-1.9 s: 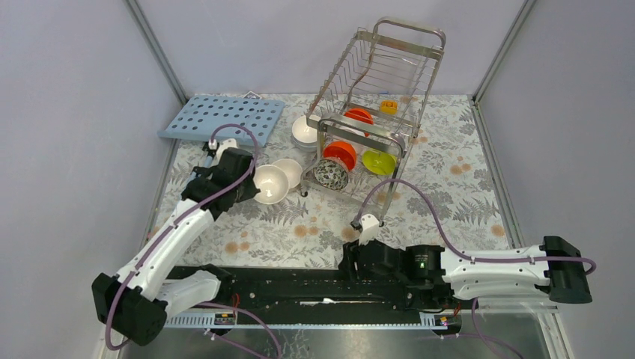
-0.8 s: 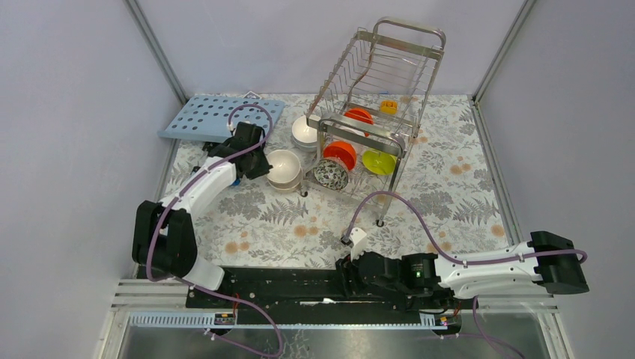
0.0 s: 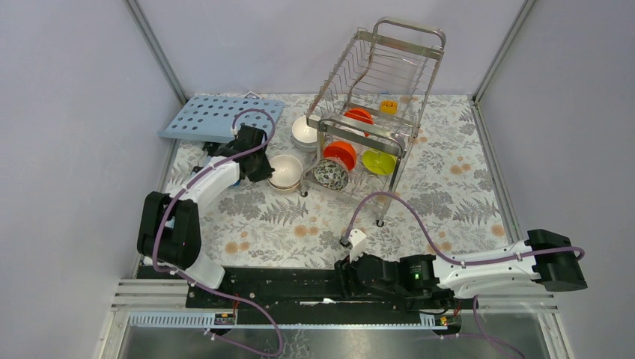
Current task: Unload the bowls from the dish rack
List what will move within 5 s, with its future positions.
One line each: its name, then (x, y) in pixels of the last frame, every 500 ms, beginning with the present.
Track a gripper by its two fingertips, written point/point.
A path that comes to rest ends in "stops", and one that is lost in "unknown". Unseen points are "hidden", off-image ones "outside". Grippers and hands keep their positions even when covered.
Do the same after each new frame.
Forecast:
robot's left gripper: (269, 176)/(270, 175) (268, 176)/(275, 173) (258, 176)/(280, 168) (248, 172)/(274, 162) (245, 173)/(270, 164) (258, 177)/(271, 172) (264, 175)/(268, 173) (260, 177)/(271, 173) (266, 176)/(272, 174) (270, 180)/(274, 179) (271, 182)/(273, 180)

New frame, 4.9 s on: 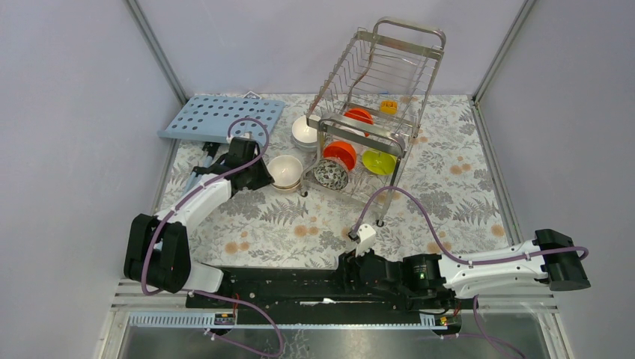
robot's left gripper: (271, 182)/(273, 180) (258, 177)/(278, 169) (253, 182)/(277, 176) (261, 178)/(282, 173) (265, 177)/(285, 171) (262, 177)/(282, 171) (258, 176)/(278, 168) (268, 174)/(287, 169) (273, 180)/(292, 175) stops
robot's right gripper: (331, 275)/(346, 265) (337, 270)/(352, 260) (369, 231)/(389, 221) (391, 212)/(417, 206) (374, 196)/(402, 183) (372, 92)/(412, 83) (467, 69)/(496, 85) (435, 133)/(458, 147) (428, 117)/(449, 128) (421, 102)/(441, 111) (421, 91)/(435, 96)

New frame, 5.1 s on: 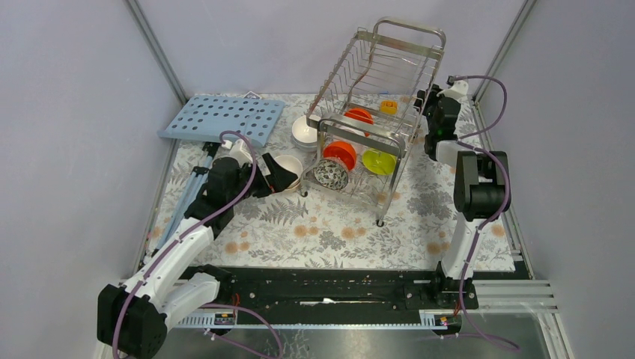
metal dish rack: (373, 119) (376, 119) (392, 121) (403, 124) (409, 125) (416, 127) stops
lime green bowl: (379, 161) (381, 161) (392, 167) (397, 171) stops
orange bowl: (339, 156) (342, 155) (354, 154) (362, 153) (368, 150) (373, 147) stops
orange bowl: (358, 122) (361, 122) (382, 125) (397, 130) (406, 134) (416, 137) stops
speckled patterned bowl: (330, 174) (333, 172) (340, 168) (345, 163) (348, 157) (351, 152) stops
small white bowl: hidden hidden (377, 139) (381, 139) (388, 140) (394, 141) stops
robot's left gripper: (276, 181)/(296, 175) (276, 181)/(296, 175) (280, 181)/(299, 175) (294, 183)/(313, 179) (303, 180)/(321, 181) (315, 184)/(334, 187) (316, 184)/(334, 188) (313, 186)/(331, 191) (308, 193)/(329, 192) (314, 192)/(335, 187) (307, 193)/(328, 188)
robot's right gripper: (421, 91)/(430, 95) (426, 93)/(434, 96) (457, 110)/(463, 114) (471, 140)/(476, 145) (476, 155)/(481, 161) (479, 161)/(485, 166) (480, 165)/(495, 181) (465, 172)/(483, 192) (411, 199)/(422, 211) (400, 194)/(417, 201) (397, 185)/(417, 189)

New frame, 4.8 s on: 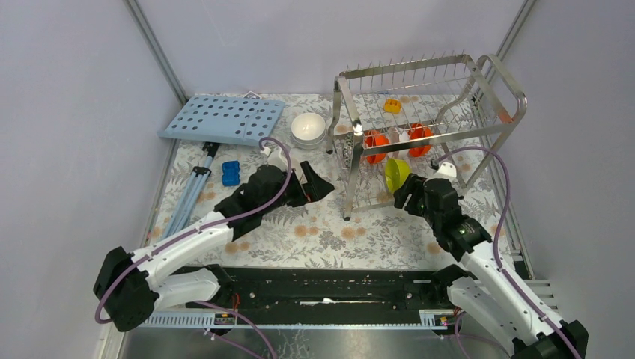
robot's left gripper: (312, 192)/(333, 186) (303, 197)/(323, 192) (300, 200)/(320, 195) (297, 202)/(317, 198) (296, 204)/(315, 199) (296, 204)/(315, 200) (295, 208)/(315, 203) stops
robot's right gripper: (395, 192)/(415, 197) (394, 188)/(413, 190) (390, 193)/(411, 193) (395, 193)/(415, 192) (396, 181)/(415, 181) (399, 175)/(413, 175) (402, 173)/(409, 173) (404, 173)/(411, 173) (411, 173)/(417, 173) (415, 173)/(415, 173) (418, 180)/(418, 180)

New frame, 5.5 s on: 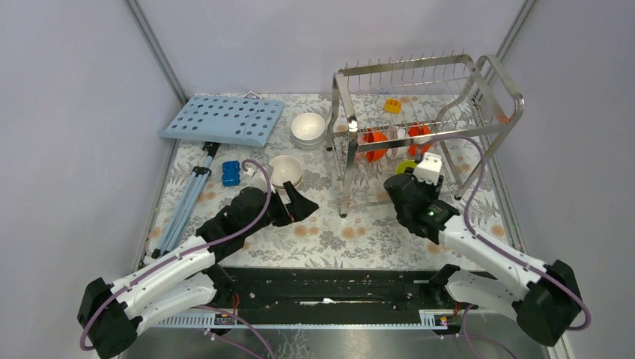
lime green bowl: (411, 177) (412, 177) (413, 177) (413, 176) (415, 174) (411, 180) (400, 209) (386, 237) (362, 252) (351, 252) (344, 253)
robot's left gripper: (297, 210)/(317, 205) (299, 214)/(318, 208) (299, 213)/(318, 208) (297, 214)/(317, 208) (296, 214)/(315, 208) (291, 214)/(311, 209) (273, 203)/(296, 198) (271, 224)/(293, 216) (287, 234)/(309, 229) (301, 257)/(325, 262) (308, 251)/(331, 255)
robot's right gripper: (416, 184)/(432, 188) (419, 187)/(432, 202) (420, 183)/(426, 196) (423, 182)/(426, 191) (421, 187)/(421, 188) (427, 182)/(427, 183) (412, 215)/(413, 215) (400, 238)/(400, 238) (378, 249)/(378, 249) (370, 250)/(371, 250) (363, 254)/(364, 254)

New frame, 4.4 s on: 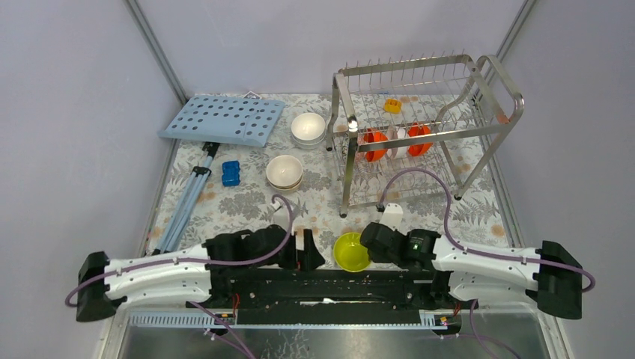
lime green bowl: (352, 252) (345, 253) (340, 253) (337, 254) (336, 254) (330, 252) (318, 242) (292, 220) (270, 208) (262, 207) (261, 210)
robot's left gripper: (300, 255)/(324, 259) (306, 252)/(330, 257) (314, 254)/(328, 257) (313, 252)/(324, 254) (314, 252)/(318, 252) (315, 250)/(315, 250) (303, 241)/(303, 241) (268, 223)/(268, 223) (251, 215)/(251, 215) (246, 221)/(246, 221) (243, 227)/(253, 216)
robot's right gripper: (370, 250)/(371, 251) (365, 253)/(366, 253) (356, 251)/(357, 251) (354, 254)/(354, 254) (352, 253)/(352, 253) (343, 253)/(353, 253) (337, 254)/(364, 250) (359, 249)/(383, 247) (360, 246)/(387, 244) (379, 233)/(407, 235) (384, 223)/(413, 226)

